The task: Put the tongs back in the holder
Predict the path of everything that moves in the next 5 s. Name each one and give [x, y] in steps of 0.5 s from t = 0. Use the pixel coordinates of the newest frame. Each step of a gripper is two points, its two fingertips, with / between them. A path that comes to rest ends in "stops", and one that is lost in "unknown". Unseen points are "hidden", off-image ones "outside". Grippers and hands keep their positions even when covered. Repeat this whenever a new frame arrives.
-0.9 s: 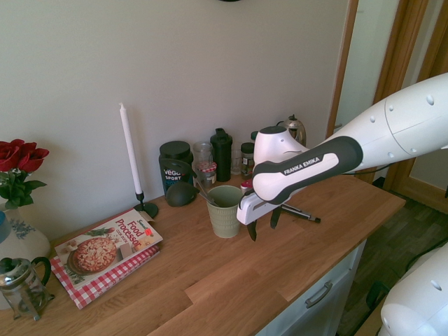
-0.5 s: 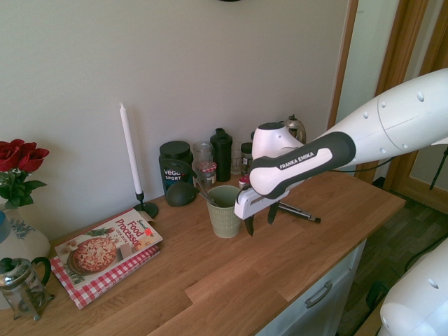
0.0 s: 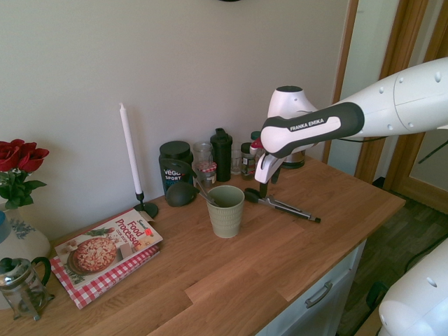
metal tongs with black tips: [277, 204] [277, 204] [277, 204] [277, 204] [277, 204] [277, 204] [277, 204] [278, 204] [280, 196] [272, 174] [245, 148]
robot gripper: [262, 198]/[273, 183] [259, 200]/[268, 187] [255, 204]/[264, 189] [253, 208]/[262, 195] [251, 212]/[260, 198] [252, 213]/[260, 199] [260, 208]/[265, 199] [264, 205]/[267, 200] [267, 193]/[269, 190] [262, 164]/[265, 162] [240, 137]/[243, 135]

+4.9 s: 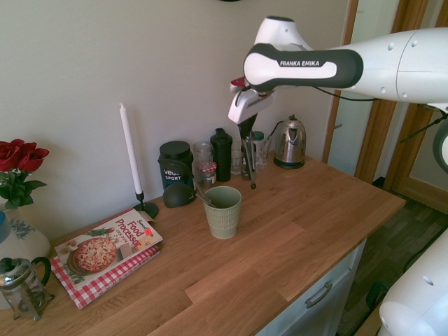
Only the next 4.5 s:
metal tongs with black tips: [249, 149] [220, 141] [209, 155] [211, 161] [215, 164] [219, 166] [222, 177] [225, 188] stops
robot gripper: [244, 139]/[247, 136] [213, 130]/[218, 128] [203, 144]/[207, 141] [204, 149]/[208, 147] [208, 152]/[212, 149] [213, 155]/[217, 152] [215, 165]/[220, 162] [218, 176]/[222, 174] [216, 179]/[222, 176] [213, 182]/[227, 173]

